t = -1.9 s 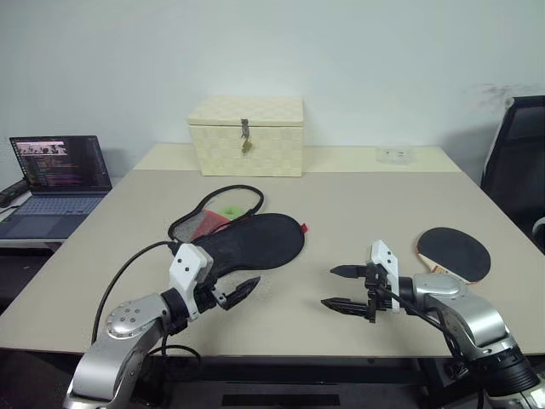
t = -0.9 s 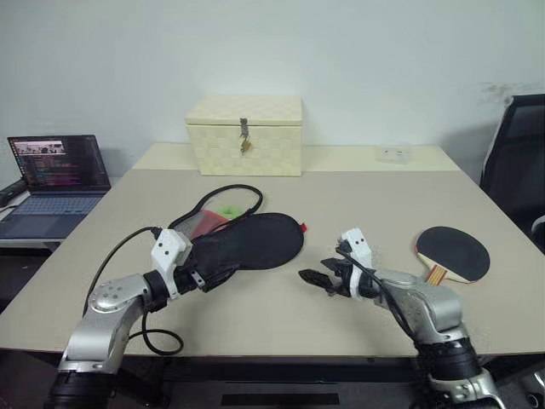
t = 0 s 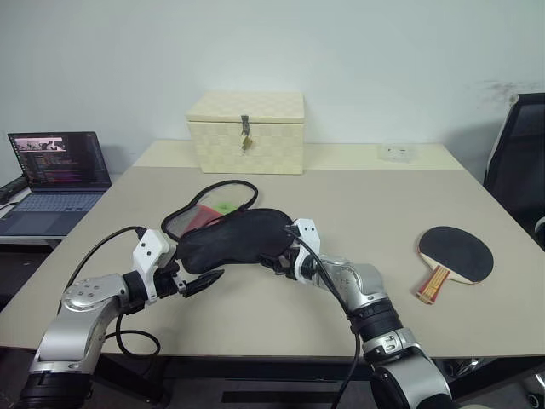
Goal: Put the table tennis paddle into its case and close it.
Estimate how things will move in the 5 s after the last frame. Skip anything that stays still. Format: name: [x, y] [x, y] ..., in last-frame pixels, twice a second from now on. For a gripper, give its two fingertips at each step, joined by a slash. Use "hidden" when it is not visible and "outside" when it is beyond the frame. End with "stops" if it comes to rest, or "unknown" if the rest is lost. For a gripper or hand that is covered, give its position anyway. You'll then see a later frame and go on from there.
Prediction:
black and red paddle case: [228, 228] [227, 228] [227, 229] [225, 229] [243, 237] [285, 239] [279, 241] stops
green ring zipper pull: [224, 210] [223, 210] [222, 211] [219, 211] [226, 214] [251, 218] stops
left gripper: [225, 270]/[198, 251] [226, 269]/[199, 251] [227, 268]/[200, 250] [228, 265]/[204, 246] [233, 268]/[214, 242] [243, 268]/[230, 235] [249, 265]/[233, 234] [247, 262]/[232, 235] [245, 264]/[231, 237] [244, 266]/[230, 240] [247, 267]/[233, 240]
right gripper: [259, 257]/[269, 248] [261, 252]/[268, 246] [262, 247]/[267, 244] [270, 251]/[272, 248] [296, 254]/[298, 250] [352, 233]/[354, 230] [341, 224]/[355, 213] [338, 242]/[359, 236] [316, 257]/[339, 254] [288, 258]/[312, 254] [299, 260]/[307, 256]

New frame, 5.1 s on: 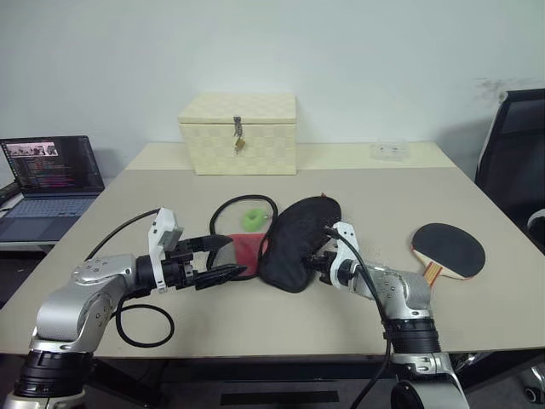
black and red paddle case: [276, 240] [288, 238] [298, 239] [299, 239] [299, 239] [299, 239] [294, 239] stops
table tennis paddle: [450, 259] [450, 259] [450, 259] [450, 259] [450, 259] [447, 257] [415, 244] [411, 255] [411, 255] [411, 238] [357, 214]
left gripper: [248, 268]/[233, 240] [253, 269]/[240, 242] [258, 271]/[246, 243] [264, 269]/[252, 240] [273, 266]/[263, 235] [275, 268]/[271, 232] [275, 266]/[272, 229] [277, 269]/[274, 232] [280, 271]/[278, 233] [277, 269]/[273, 231] [267, 267]/[259, 232]
right gripper: [303, 261]/[307, 256] [326, 254]/[330, 250] [347, 248]/[351, 244] [371, 232]/[399, 227] [406, 255]/[430, 250] [408, 269]/[433, 266] [414, 267]/[427, 263] [420, 282]/[434, 275] [408, 278]/[433, 272] [414, 261]/[431, 256] [364, 240]/[378, 236]

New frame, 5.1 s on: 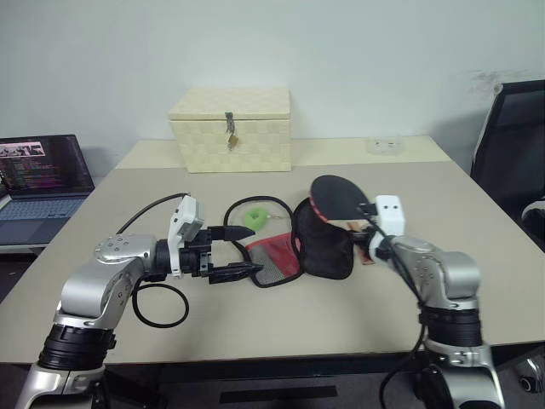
black and red paddle case: [294, 239] [294, 239] [294, 239] [294, 239] [294, 239] [294, 239] [294, 239] [294, 239] [294, 239] [299, 237] [308, 233]
table tennis paddle: [343, 210] [329, 222] [328, 225] [328, 226] [329, 226] [329, 226] [329, 225] [329, 225] [329, 225] [330, 225] [333, 226]
left gripper: [264, 267]/[255, 233] [265, 267]/[255, 233] [265, 267]/[255, 233] [262, 264]/[251, 232] [257, 264]/[245, 234] [255, 268]/[244, 239] [255, 270]/[244, 240] [254, 269]/[242, 239] [240, 256]/[233, 241] [246, 241]/[242, 236] [269, 229]/[266, 225]
right gripper: [351, 236]/[364, 232] [334, 246]/[346, 242] [328, 244]/[346, 239] [326, 240]/[351, 230] [339, 251]/[365, 237] [340, 271]/[365, 254] [328, 278]/[353, 257] [322, 274]/[344, 252] [333, 264]/[353, 240] [343, 260]/[362, 235] [348, 263]/[367, 238]

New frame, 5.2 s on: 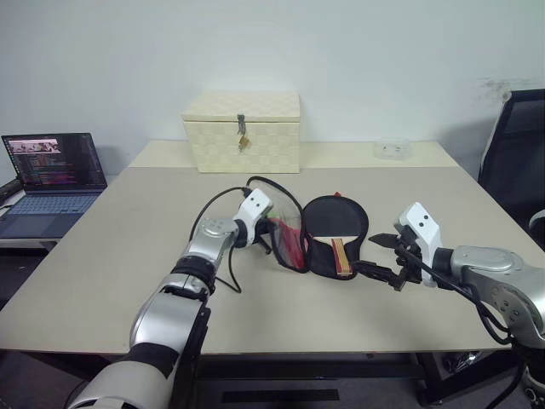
black and red paddle case: [312, 231] [330, 232] [333, 233] [326, 233] [318, 233] [309, 233] [287, 261] [280, 283] [281, 290] stops
table tennis paddle: [335, 227] [335, 227] [335, 227] [328, 227] [319, 227] [310, 227] [288, 252] [281, 271] [282, 276] stops
green ring zipper pull: [266, 217] hidden [266, 217] [260, 219] [253, 221] [245, 222] [239, 227] [240, 233] stops
left gripper: [278, 224]/[275, 221] [311, 211]/[308, 208] [285, 218]/[282, 215] [269, 230]/[266, 227] [259, 242]/[257, 239] [250, 254]/[247, 251] [264, 277]/[262, 274] [270, 288]/[268, 285] [268, 286]/[266, 283] [265, 281]/[263, 278] [262, 276]/[260, 273]
right gripper: [350, 264]/[369, 239] [358, 259]/[378, 236] [358, 241]/[381, 222] [347, 239]/[365, 225] [334, 242]/[345, 233] [321, 245]/[325, 241] [298, 273]/[302, 268] [292, 295]/[295, 290] [294, 297]/[302, 287] [295, 289]/[310, 271] [299, 282]/[320, 256]

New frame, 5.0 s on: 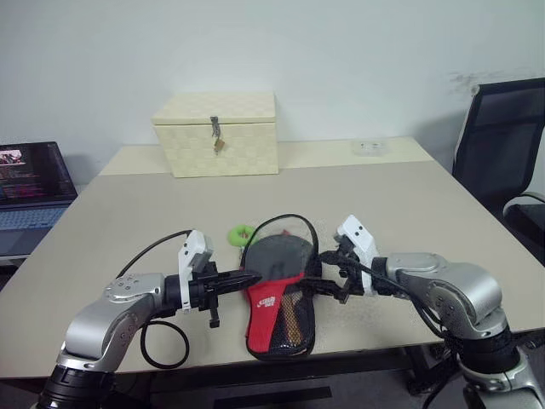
black and red paddle case: [281, 289] [283, 292] [287, 292] [289, 292] [289, 292] [289, 292] [289, 292] [290, 292] [290, 292] [293, 294] [293, 295]
table tennis paddle: [282, 278] [284, 278] [289, 278] [291, 278] [291, 278] [291, 278] [292, 277] [292, 277] [293, 278] [296, 280] [296, 282]
green ring zipper pull: [242, 235] [244, 235] [249, 234] [252, 233] [255, 233] [256, 233] [255, 231] [275, 224] [302, 217] [341, 229] [350, 235]
left gripper: [262, 276]/[260, 273] [259, 270]/[256, 266] [257, 244]/[237, 232] [256, 234]/[231, 223] [258, 234]/[236, 226] [257, 233]/[246, 228] [254, 229]/[247, 225] [274, 221]/[269, 217] [304, 213]/[299, 208] [343, 226]/[338, 220] [357, 238]/[350, 224]
right gripper: [295, 283]/[318, 256] [286, 277]/[303, 250] [272, 276]/[291, 251] [272, 275]/[292, 251] [273, 272]/[294, 249] [271, 279]/[292, 257] [270, 285]/[290, 264] [266, 291]/[285, 270] [260, 298]/[278, 276] [260, 307]/[278, 284] [261, 310]/[278, 288]

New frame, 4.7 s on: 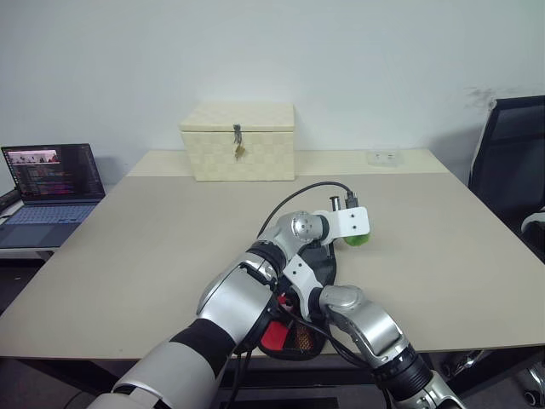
green ring zipper pull: [356, 235] [346, 235] [342, 235] [341, 235] [341, 235] [341, 235] [341, 235] [341, 234] [337, 233] [351, 253] [372, 279]
left gripper: [357, 233]/[353, 227] [357, 241]/[349, 222] [316, 228]/[298, 217] [264, 211]/[244, 209] [257, 204]/[241, 197] [262, 225]/[252, 212] [282, 249]/[276, 232] [289, 254]/[282, 236] [299, 272]/[291, 252] [303, 282]/[298, 261] [308, 286]/[304, 263]
right gripper: [263, 310]/[280, 288] [259, 310]/[276, 287] [253, 297]/[267, 274] [258, 274]/[278, 256] [281, 257]/[300, 240] [313, 249]/[334, 231] [337, 253]/[353, 228] [328, 250]/[345, 230] [333, 240]/[340, 232] [349, 259]/[354, 252] [371, 286]/[375, 279]

